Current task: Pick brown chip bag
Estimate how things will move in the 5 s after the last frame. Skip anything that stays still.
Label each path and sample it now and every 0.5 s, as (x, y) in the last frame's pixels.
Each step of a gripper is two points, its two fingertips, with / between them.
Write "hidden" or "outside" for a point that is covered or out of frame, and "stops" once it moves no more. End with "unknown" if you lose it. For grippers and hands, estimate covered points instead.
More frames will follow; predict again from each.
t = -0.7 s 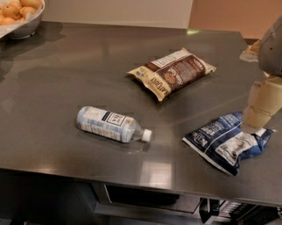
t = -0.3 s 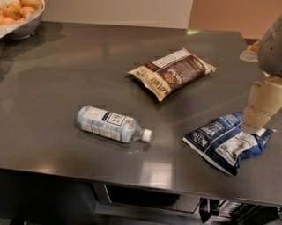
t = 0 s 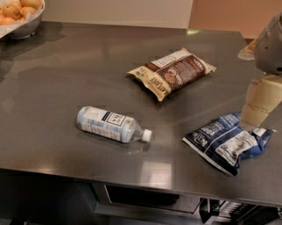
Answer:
brown chip bag: (172, 73) (172, 73) (172, 73) (172, 73) (172, 73) (172, 73) (172, 73) (172, 73) (173, 71) (174, 68) (177, 62)
robot gripper: (239, 56)/(246, 128) (231, 53)/(245, 116) (224, 47)/(243, 104) (216, 41)/(237, 94) (206, 38)/(225, 87) (192, 38)/(209, 84) (182, 42)/(197, 84) (176, 49)/(190, 85) (175, 54)/(186, 81) (177, 56)/(184, 74) (182, 53)/(186, 65)

